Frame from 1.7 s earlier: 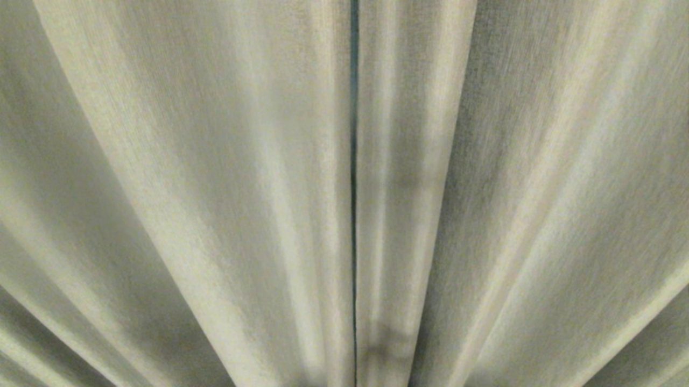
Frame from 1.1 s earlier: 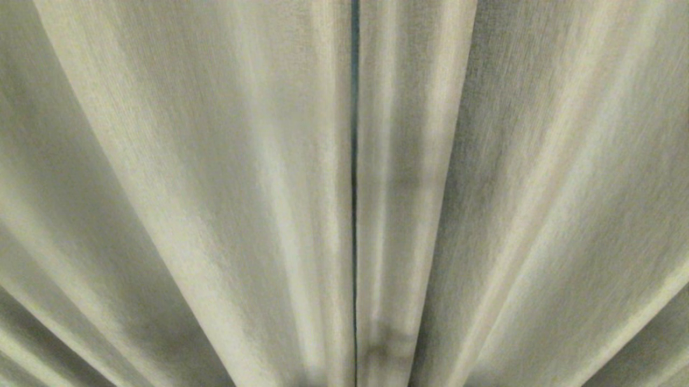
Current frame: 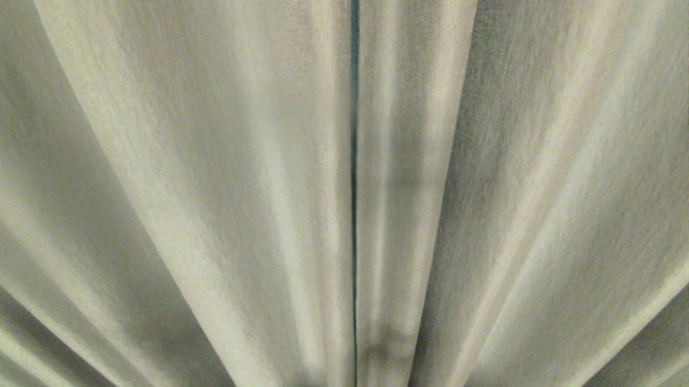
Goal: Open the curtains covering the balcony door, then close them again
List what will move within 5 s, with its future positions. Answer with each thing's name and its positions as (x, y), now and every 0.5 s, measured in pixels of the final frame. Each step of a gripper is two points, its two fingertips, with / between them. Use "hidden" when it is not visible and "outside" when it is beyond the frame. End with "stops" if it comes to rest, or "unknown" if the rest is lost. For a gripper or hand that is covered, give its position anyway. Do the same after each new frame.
right gripper: outside outside outside (666, 114)/(674, 105) (633, 87)/(638, 81) (621, 86)/(626, 80) (641, 83)/(648, 75) (662, 80)/(670, 71) (662, 80)/(670, 72) outside outside

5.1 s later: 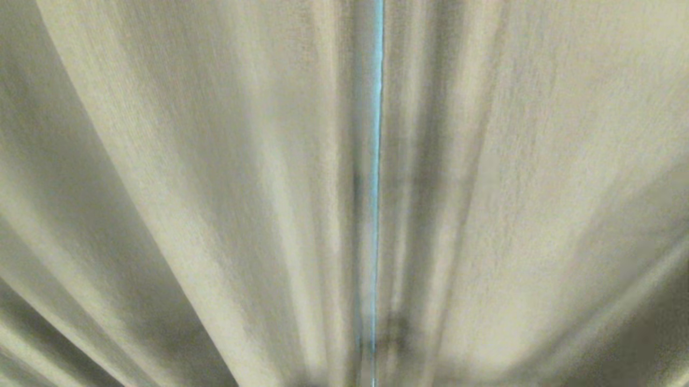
beige blackout curtain: (186, 192) (191, 191) (194, 191) (195, 190) (196, 190) (187, 192) (173, 195) (141, 204) (104, 219) (78, 244) (63, 292)
beige blackout curtain: (533, 193) (537, 195) (541, 195) (549, 195) (555, 196) (562, 199) (571, 203) (571, 206) (574, 211) (599, 234) (623, 287)

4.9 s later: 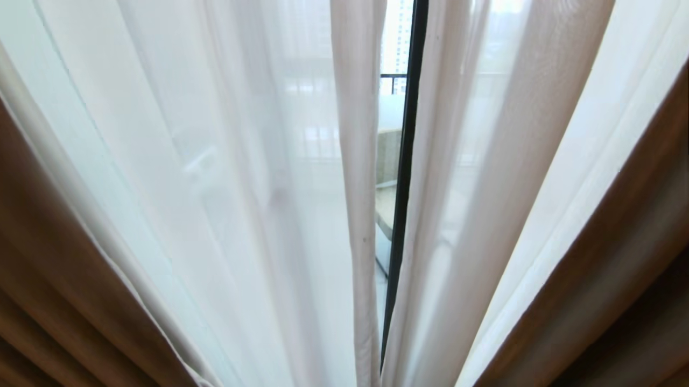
beige blackout curtain: (65, 288) (53, 316) (45, 336) (39, 346) (30, 356) (21, 366) (14, 373) (17, 370) (21, 366) stops
beige blackout curtain: (621, 282) (635, 319) (647, 347) (655, 359) hidden hidden hidden hidden hidden hidden hidden

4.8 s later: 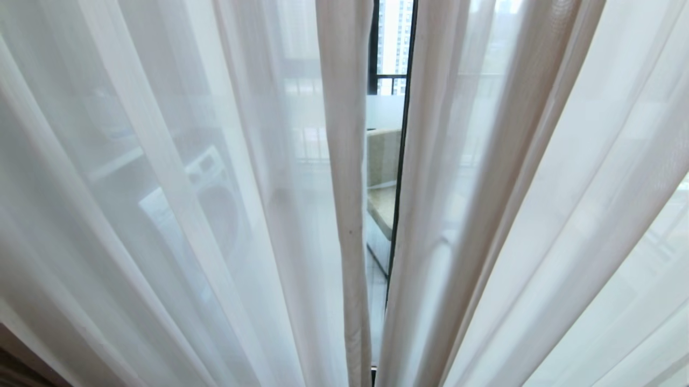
beige blackout curtain: (24, 365) (28, 362) (32, 358) (36, 355) stops
left gripper: outside outside outside outside outside outside outside outside outside (116, 157)/(86, 143) (214, 150)/(179, 132)

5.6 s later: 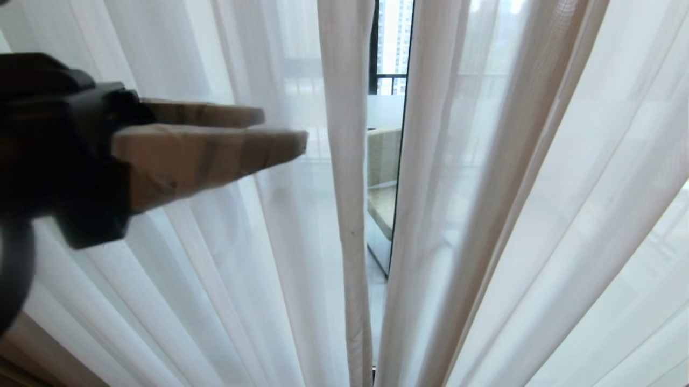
white sheer curtain: (194, 185) (194, 185) (194, 185) (193, 185) (192, 185) (189, 185) (184, 187) (173, 190) (153, 197) (131, 204) (112, 200)
left gripper: (306, 141)/(263, 115) (346, 121)/(292, 99) (386, 102)/(321, 84) (385, 91)/(324, 75) (376, 81)/(329, 71) (357, 76)/(337, 71) (338, 65)/(329, 63) (305, 40)/(298, 39) (226, 37)/(219, 36) (143, 41)/(137, 40) (115, 42)/(109, 41)

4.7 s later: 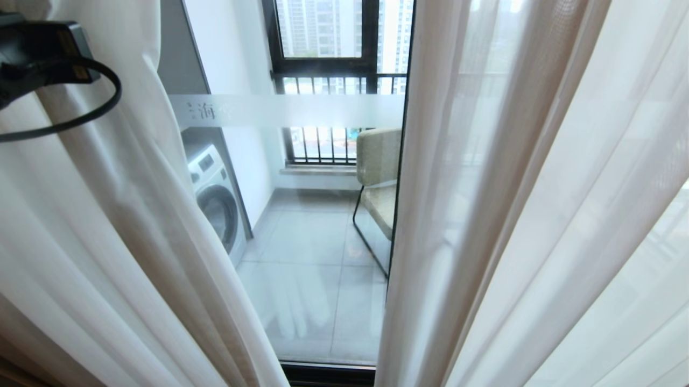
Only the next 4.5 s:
beige blackout curtain: (34, 357) (33, 358) (36, 356) (33, 360) (32, 361) (34, 360) (40, 354) (45, 347) (48, 341) (51, 334)
white sheer curtain: (117, 202) (108, 198) (109, 198) (119, 203) (121, 205) (121, 202) (136, 193) (155, 187) (173, 184) (190, 181)
white sheer curtain: (544, 197) (544, 197) (544, 197) (570, 207) (597, 223) (622, 248) (637, 283) (643, 309) (648, 325) (653, 342)
left gripper: (118, 43)/(112, 42) (113, 42)/(107, 41) (113, 54)/(107, 53) (106, 53)/(100, 52) (92, 48)/(86, 47) (75, 40)/(68, 39) (66, 36)/(59, 35) (60, 35)/(54, 34) (56, 35)/(50, 34) (52, 34)/(46, 33)

